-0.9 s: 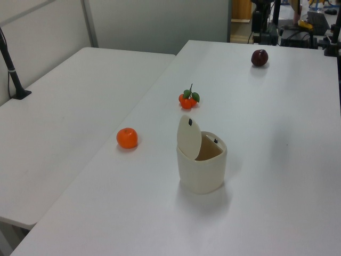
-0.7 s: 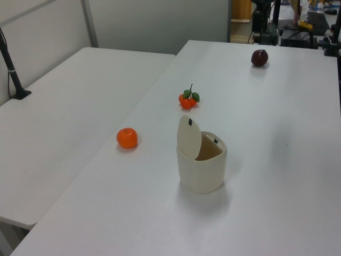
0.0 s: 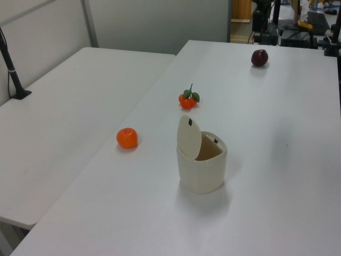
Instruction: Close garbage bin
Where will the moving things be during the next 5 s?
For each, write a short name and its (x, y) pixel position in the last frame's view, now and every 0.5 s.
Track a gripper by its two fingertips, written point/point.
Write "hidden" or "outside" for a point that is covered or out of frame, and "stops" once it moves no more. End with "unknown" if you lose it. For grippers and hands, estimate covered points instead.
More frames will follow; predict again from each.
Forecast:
cream garbage bin lid: (189, 137) (189, 137) (189, 137) (189, 137) (189, 137) (189, 137) (192, 137) (195, 138) (199, 142) (202, 145) (202, 146)
gripper: (264, 31)/(257, 42) (262, 38)/(260, 41) (252, 44)/(252, 44) (220, 63)/(220, 63) (185, 97)/(185, 97) (176, 112)/(176, 112) (187, 123)/(187, 124) (199, 128)/(199, 129) (202, 130)/(202, 130) (206, 137)/(206, 138) (207, 141)/(207, 141)

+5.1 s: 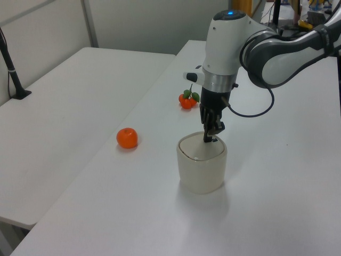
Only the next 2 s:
gripper: (207, 141)/(207, 141) (207, 141)/(207, 141) (210, 116)/(211, 117) (239, 64)/(239, 64) (253, 48)/(252, 50)

